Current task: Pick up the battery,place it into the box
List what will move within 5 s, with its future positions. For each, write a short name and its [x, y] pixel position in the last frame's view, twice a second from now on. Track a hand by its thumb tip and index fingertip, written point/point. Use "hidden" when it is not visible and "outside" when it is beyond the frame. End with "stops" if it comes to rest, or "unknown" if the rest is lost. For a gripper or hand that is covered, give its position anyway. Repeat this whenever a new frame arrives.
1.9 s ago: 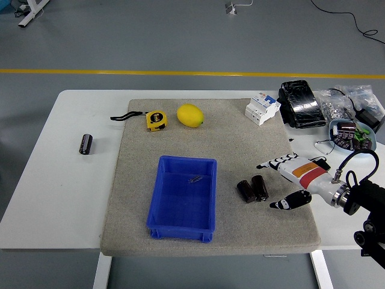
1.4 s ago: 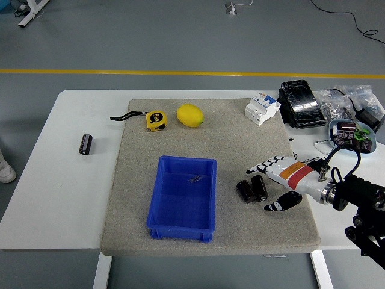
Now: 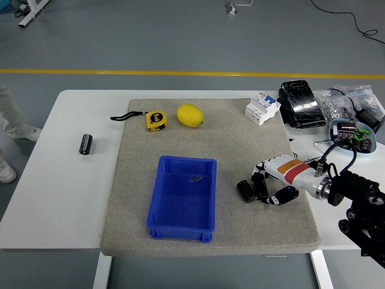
black cylindrical battery: [260, 187] [259, 180] [235, 169] [212, 183] [192, 204] [194, 204] [194, 204] [194, 204] [195, 204] [196, 204] [193, 204]
black cylindrical battery: [246, 191] [246, 191] [246, 191] [246, 191] [246, 191] [246, 191] [246, 191] [246, 191] [248, 192] [249, 189] [240, 174]
five-fingered robot hand: [262, 200]/[253, 179] [260, 194]/[251, 173] [237, 183]/[226, 162] [225, 184]/[207, 153] [217, 188]/[191, 144] [237, 197]/[217, 164] [243, 205]/[222, 173] [248, 206]/[231, 178] [252, 205]/[239, 183] [252, 200]/[240, 180] [244, 186]/[231, 164]

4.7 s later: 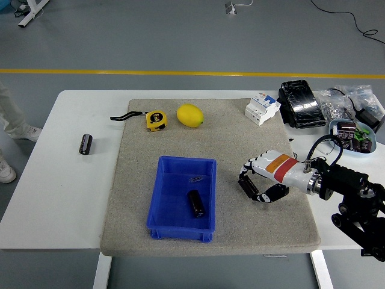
black cylindrical battery: [248, 187] [234, 166] [218, 178] [229, 189] [236, 195] [236, 195] [236, 195] [238, 196] stops
five-fingered robot hand: [253, 198]/[239, 178] [238, 178]/[226, 155] [224, 189]/[209, 166] [233, 190]/[209, 153] [240, 196]/[215, 154] [240, 207]/[224, 168] [237, 212]/[227, 175] [239, 211]/[235, 186] [244, 202]/[240, 186] stops

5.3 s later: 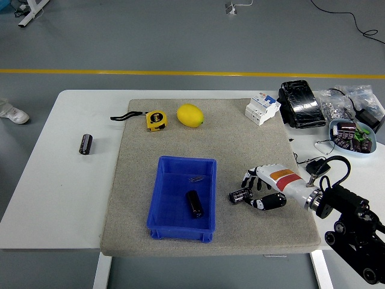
black cylindrical battery: [195, 204] [193, 204] [194, 204] [194, 204] [195, 204] [198, 202] [184, 203] [197, 201] [188, 203] [197, 201] [192, 202]
black cylindrical battery: [241, 195] [246, 184] [240, 167] [221, 156] [187, 180] [178, 198] [168, 190] stops
five-fingered robot hand: [245, 200]/[243, 187] [250, 189]/[247, 175] [244, 172]/[241, 158] [226, 161]/[222, 146] [196, 181]/[185, 165] [197, 192]/[175, 165] [200, 181]/[182, 143] [256, 137]/[255, 98] [292, 133]/[298, 107] [329, 130]/[318, 119] [330, 130]/[316, 127]

